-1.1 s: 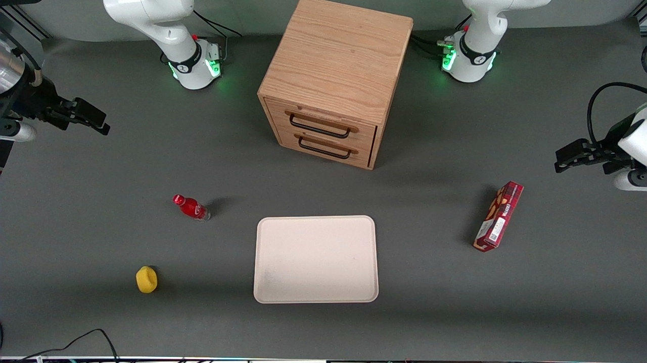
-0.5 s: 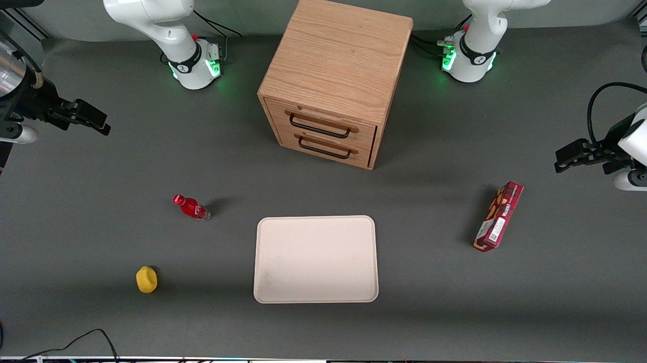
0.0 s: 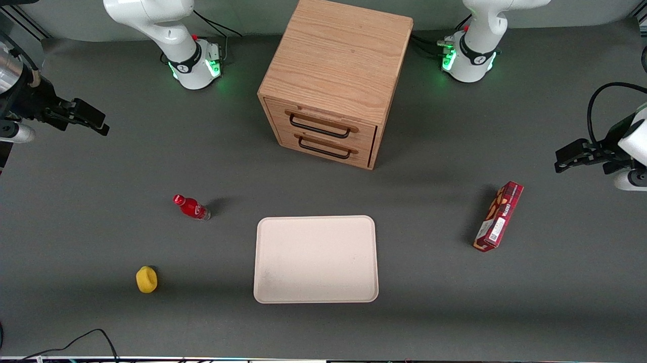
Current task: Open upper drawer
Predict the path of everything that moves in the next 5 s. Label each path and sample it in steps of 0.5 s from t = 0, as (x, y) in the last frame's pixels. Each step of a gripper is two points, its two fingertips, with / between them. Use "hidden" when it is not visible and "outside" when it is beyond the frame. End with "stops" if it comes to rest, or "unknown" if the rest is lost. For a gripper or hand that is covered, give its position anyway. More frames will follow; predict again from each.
wooden upper drawer with black handle: (330, 89) (330, 89) (330, 89) (330, 89) (330, 89) (330, 89) (330, 89) (328, 94) (322, 116) (318, 127) (315, 136)
gripper: (69, 128)/(107, 132) (95, 125)/(137, 120) (167, 130)/(195, 98) (254, 158)/(267, 124) (291, 161)/(300, 130) (307, 158)/(316, 128) (314, 158)/(323, 129) (314, 160)/(323, 131) (306, 189)/(317, 161) (297, 199)/(309, 171) (291, 209)/(303, 181)

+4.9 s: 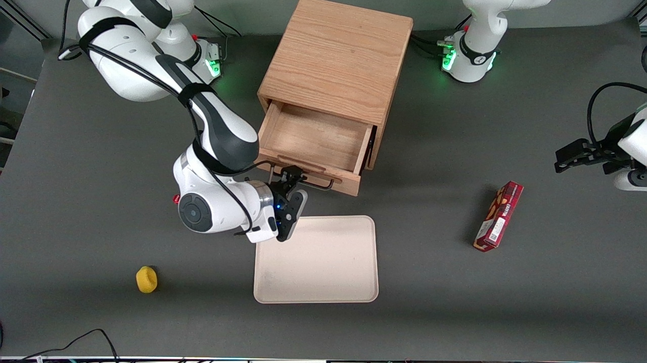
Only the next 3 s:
wooden upper drawer with black handle: (315, 134) (311, 145) (307, 158) (302, 167) stops
gripper: (292, 206)/(304, 178) (284, 220)/(297, 192) (268, 236)/(280, 207) (259, 249)/(272, 219) (256, 239)/(267, 207) (248, 205)/(263, 166) (182, 116)/(216, 85)

